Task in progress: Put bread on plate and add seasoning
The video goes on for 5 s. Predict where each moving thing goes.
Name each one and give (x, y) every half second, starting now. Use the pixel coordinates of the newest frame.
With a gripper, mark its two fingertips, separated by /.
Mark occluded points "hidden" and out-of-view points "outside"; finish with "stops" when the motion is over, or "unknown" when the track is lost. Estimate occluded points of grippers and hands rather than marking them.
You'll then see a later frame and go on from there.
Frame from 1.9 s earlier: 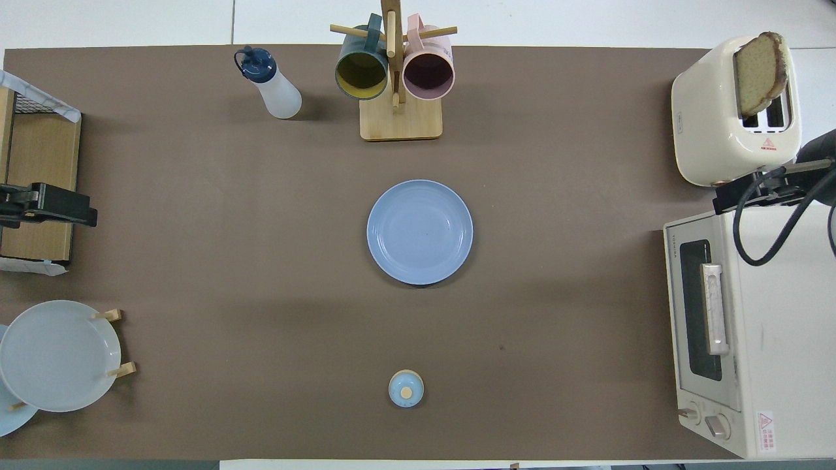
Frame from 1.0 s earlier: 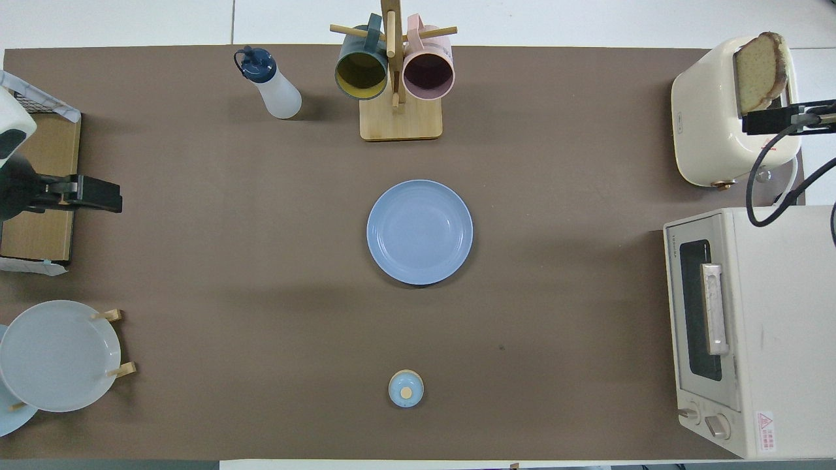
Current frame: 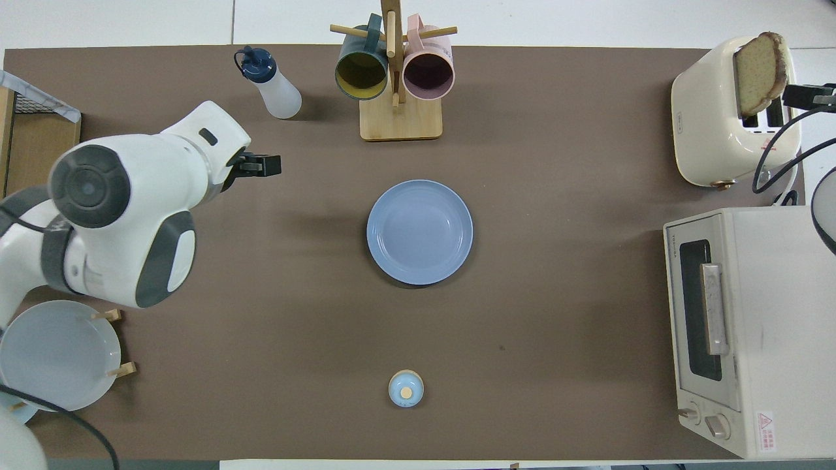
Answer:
slice of bread: (755, 82) (755, 82) (757, 79) (740, 64) (686, 79) (578, 130) (462, 183) (433, 209) (415, 227) (414, 231) (421, 230)
seasoning bottle with blue cap: (272, 86) (272, 86) (272, 86) (272, 86) (272, 86) (272, 86) (270, 84) (264, 80) (258, 75) (244, 60) (239, 94)
robot's left gripper: (294, 156)/(244, 156) (306, 127)/(260, 127) (300, 101)/(254, 100) (298, 95)/(252, 95) (299, 91)/(253, 91) (297, 87)/(251, 87) (296, 87)/(250, 87) (296, 86)/(251, 87) (273, 72)/(249, 75) (261, 60)/(240, 61) (245, 96)/(220, 88)
robot's right gripper: (832, 82)/(781, 82) (806, 69)/(762, 69) (789, 67)/(782, 68) (791, 37)/(785, 39) (732, 55)/(727, 57) (549, 138)/(544, 139) (460, 176)/(456, 177) (423, 207)/(419, 208) (423, 220)/(420, 220) (423, 224)/(419, 224) (439, 224)/(436, 225)

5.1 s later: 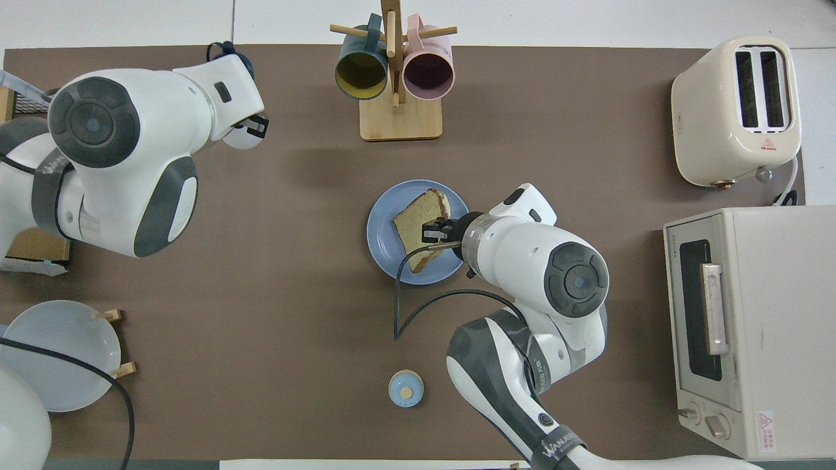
seasoning bottle with blue cap: (239, 101) (253, 188) (260, 272) (243, 297) (230, 312) (257, 315) (298, 317) stops
robot's left gripper: (252, 117)/(229, 107) (251, 223)/(235, 202) (264, 290)/(255, 266) (241, 312)/(234, 287) (233, 328)/(224, 301) (300, 334)/(292, 308) (298, 331)/(290, 305) stops
robot's right gripper: (444, 223)/(440, 223) (463, 222)/(454, 221) (485, 226)/(440, 219) (451, 244)/(397, 231) (410, 255)/(347, 237) (375, 280)/(307, 268) (349, 292)/(307, 290) (327, 304)/(304, 303) (322, 302)/(312, 302) (326, 294)/(312, 293) (323, 292)/(313, 292)

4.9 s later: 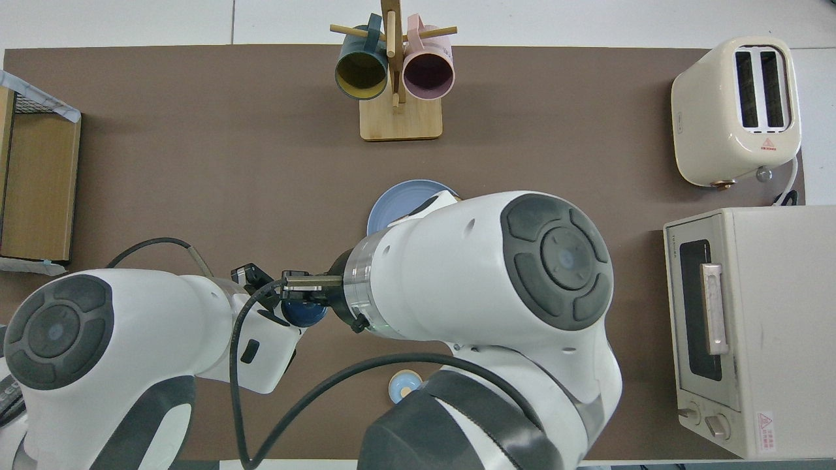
seasoning bottle with blue cap: (297, 315) (291, 308) (296, 309) (288, 309) (283, 302) (336, 269) (352, 261) (337, 257) (349, 243) (349, 229) (343, 215)
robot's left gripper: (293, 330)/(285, 304) (290, 322)/(281, 296) (291, 327)/(283, 301) (279, 330)/(270, 304) (261, 310)/(252, 284) (300, 296)/(291, 271) (326, 284)/(320, 261) (328, 271)/(323, 248) (338, 249)/(339, 227) (359, 240)/(363, 218) (334, 218)/(338, 197)
robot's right gripper: (323, 293)/(314, 292) (318, 276)/(309, 273) (323, 234)/(319, 231) (441, 201)/(396, 177) (677, 163)/(611, 161) (750, 176)/(676, 178) (776, 190)/(702, 188) (779, 215)/(706, 213) (779, 215)/(706, 214) (786, 214)/(713, 211) (788, 211)/(716, 207)

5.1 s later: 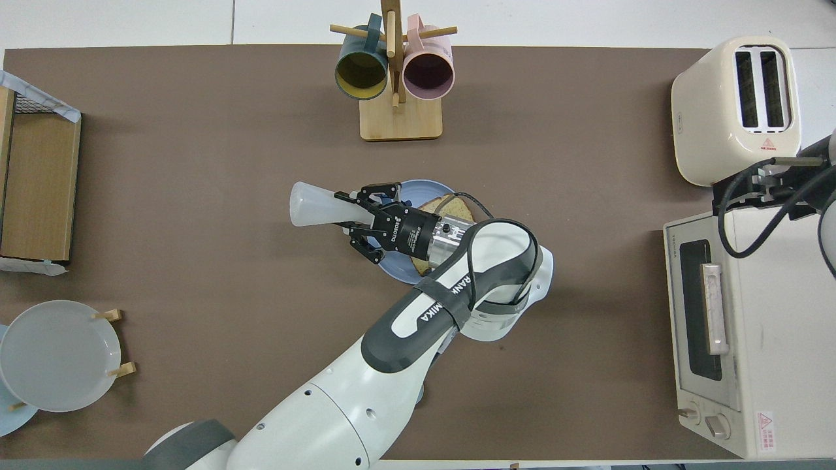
seasoning bottle with blue cap: (342, 213) (339, 211) (337, 208) (334, 206) (331, 204) (327, 203) (283, 205) (208, 163) (218, 130) (228, 97) (248, 91)
robot's left gripper: (328, 214)/(331, 192) (370, 241)/(377, 220) (341, 221)/(346, 199) (328, 213)/(332, 191) (342, 220)/(346, 198) (317, 210)/(319, 188) (290, 222)/(281, 198) (211, 163)/(186, 145) (232, 103)/(206, 97) (246, 84)/(223, 81) (261, 94)/(240, 90)

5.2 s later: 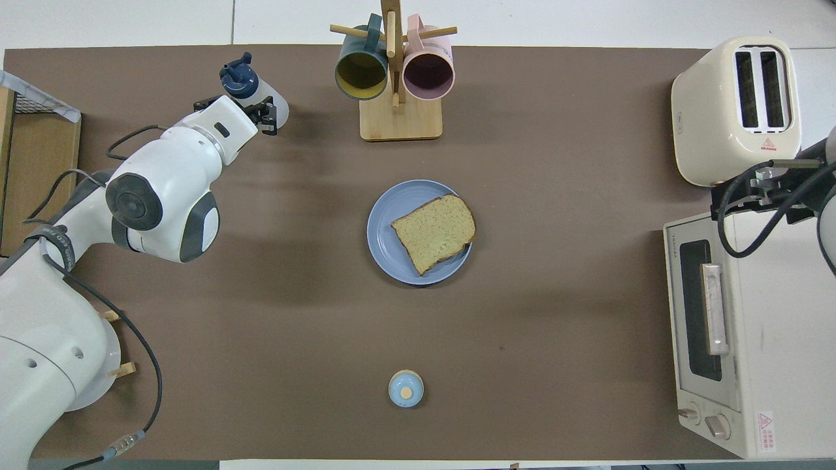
robot's left gripper: (268, 98)/(247, 94) (265, 102)/(248, 98) (271, 106)/(243, 99) (275, 112)/(230, 101) (272, 149)/(225, 137) (323, 183)/(268, 174) (261, 153)/(193, 148) (125, 171)/(52, 162) (112, 195)/(40, 184) (77, 213)/(2, 209) (82, 213)/(7, 210)

